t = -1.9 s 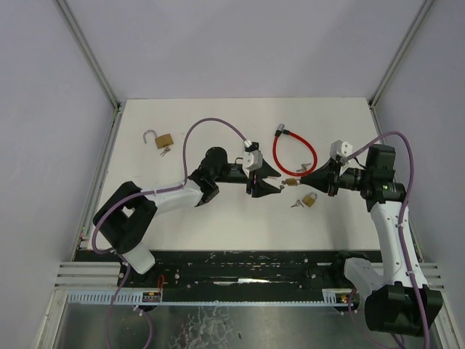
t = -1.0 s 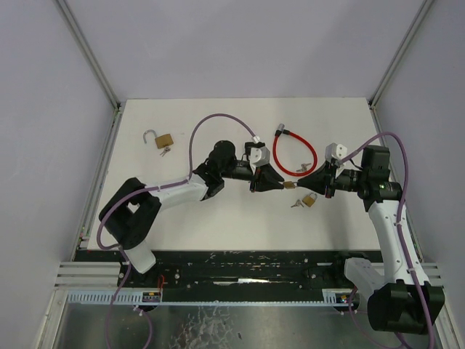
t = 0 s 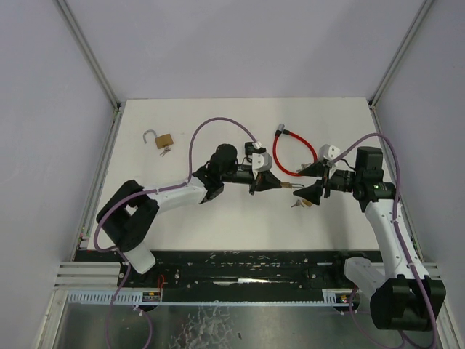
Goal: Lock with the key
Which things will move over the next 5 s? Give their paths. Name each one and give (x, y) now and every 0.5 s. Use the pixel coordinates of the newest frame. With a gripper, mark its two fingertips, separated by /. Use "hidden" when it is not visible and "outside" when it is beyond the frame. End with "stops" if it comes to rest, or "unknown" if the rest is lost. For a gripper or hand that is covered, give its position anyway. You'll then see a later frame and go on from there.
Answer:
small brass padlock: (291, 185) (291, 186) (293, 183) (299, 183) (303, 180) stops
small silver keys: hidden hidden hidden (282, 177) (265, 159) (227, 132) (220, 142) (214, 153) stops
robot's left gripper: (284, 187)/(284, 187) (287, 188)/(287, 188) (286, 186)/(286, 186) (283, 181)/(283, 181) (267, 157)/(267, 157) (229, 136)/(229, 136) (215, 145)/(215, 145) (211, 149)/(214, 144) (209, 153)/(214, 143) (231, 135)/(239, 138) (264, 159)/(275, 188)
robot's right gripper: (293, 192)/(298, 174) (285, 193)/(288, 180) (286, 185)/(287, 183) (295, 186)/(295, 184) (297, 181)/(297, 180) stops

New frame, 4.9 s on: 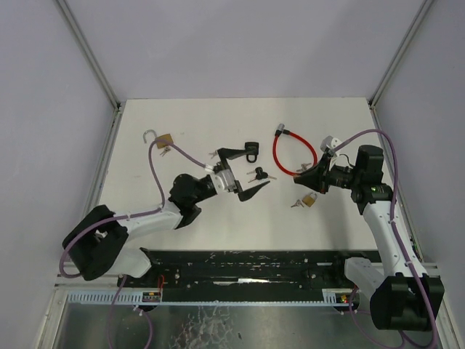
small brass padlock: (300, 179) (297, 183) hidden hidden (293, 187) (279, 153) (237, 123) hidden hidden hidden hidden
small silver keys: (214, 153) (214, 153) (214, 153) (214, 153) (214, 153) (214, 153) (214, 153) (214, 153) (214, 153) (216, 162) (221, 179)
robot's left gripper: (258, 152)/(270, 181) (281, 180)/(287, 206) (290, 179)/(295, 203) (292, 183)/(294, 191) (290, 185)/(292, 191) (274, 160)/(278, 166) (240, 131)/(245, 130) (221, 140)/(226, 136) (215, 147)/(219, 143) (213, 150)/(219, 141) (213, 153)/(220, 143)
robot's right gripper: (296, 178)/(296, 177) (292, 183)/(293, 182) (289, 187)/(289, 186) (288, 188)/(288, 187) (287, 194)/(289, 183) (300, 187)/(308, 165) (301, 181)/(312, 163) stops

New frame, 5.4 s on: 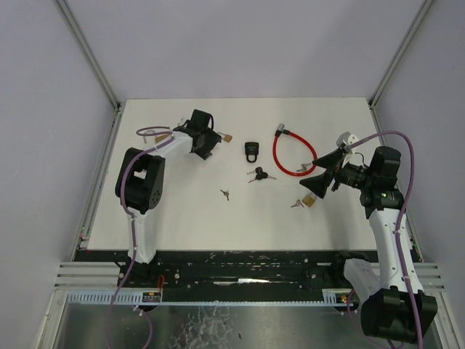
large brass padlock: (160, 140) (160, 140) hidden (160, 140) (160, 140) (160, 140) (160, 140) (160, 140) (163, 141) (177, 139) (213, 141)
large padlock's silver keys: hidden hidden (165, 151) (165, 151) (165, 151) (165, 151) (165, 151) (165, 151) (168, 151) (182, 154) (220, 156)
robot's left gripper: (212, 153)/(219, 143) (183, 124)/(201, 111) (162, 118)/(184, 108) (153, 139)/(173, 132) (154, 146)/(174, 140) (153, 140)/(172, 135) (153, 142)/(170, 137) (156, 142)/(171, 138) (161, 143)/(173, 137) (171, 135)/(181, 125) (214, 142)/(223, 135)

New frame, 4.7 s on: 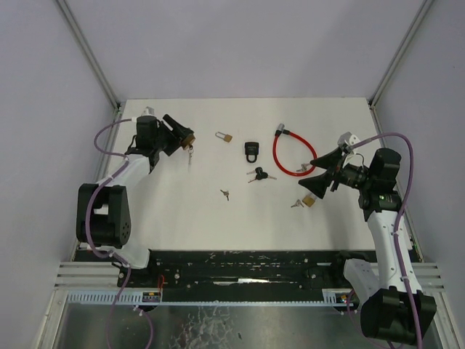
large brass padlock: (184, 138) (231, 148) (258, 160) (277, 168) (291, 169) (296, 169) (300, 168) (301, 169) (301, 171) stops
large padlock's silver keys: (190, 155) (236, 164) (264, 178) (282, 184) hidden hidden (310, 190) hidden hidden (316, 190) (316, 190)
robot's left gripper: (184, 142)/(193, 132) (231, 151)/(240, 147) (262, 175)/(272, 171) (275, 174)/(285, 168) (289, 178)/(300, 172) (294, 176)/(304, 170) (286, 170)/(306, 168) (255, 138)/(274, 150) (259, 167)/(267, 182) (273, 174)/(274, 176) (276, 174)/(277, 174)
robot's right gripper: (299, 180)/(310, 163) (296, 191)/(305, 170) (292, 190)/(302, 169) (290, 189)/(300, 170) (290, 184)/(298, 171) (296, 174)/(297, 172) (300, 174)/(302, 172) (305, 173)/(307, 171) (306, 176)/(308, 173) stops

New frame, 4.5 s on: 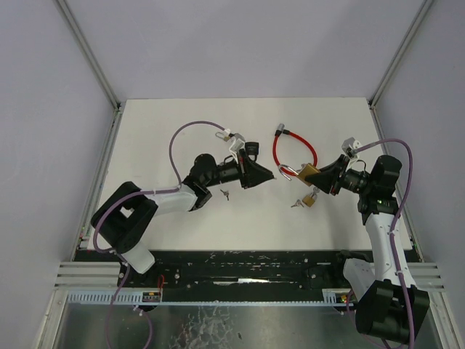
robot's left gripper: (273, 174)/(274, 175) (276, 174)/(277, 175) (277, 177)/(278, 177) (276, 176)/(277, 176) (270, 172)/(271, 172) (265, 167)/(266, 166) (267, 172)/(271, 164) (277, 173)/(280, 161) (282, 169)/(285, 158) (285, 170)/(288, 161) (290, 164)/(291, 162)

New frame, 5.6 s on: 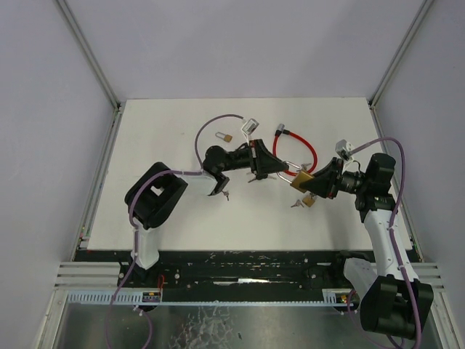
large brass padlock: (297, 178) (297, 185) (297, 190) stops
robot's left gripper: (290, 167)/(290, 167) (283, 178)/(282, 181) (284, 182)/(283, 186) (278, 185)/(277, 194) (276, 182)/(276, 196) (282, 187)/(282, 187) (284, 187)/(284, 187) (285, 189)/(285, 189) stops
robot's right gripper: (301, 184)/(301, 181) (300, 190)/(300, 186) (299, 194)/(300, 190) stops

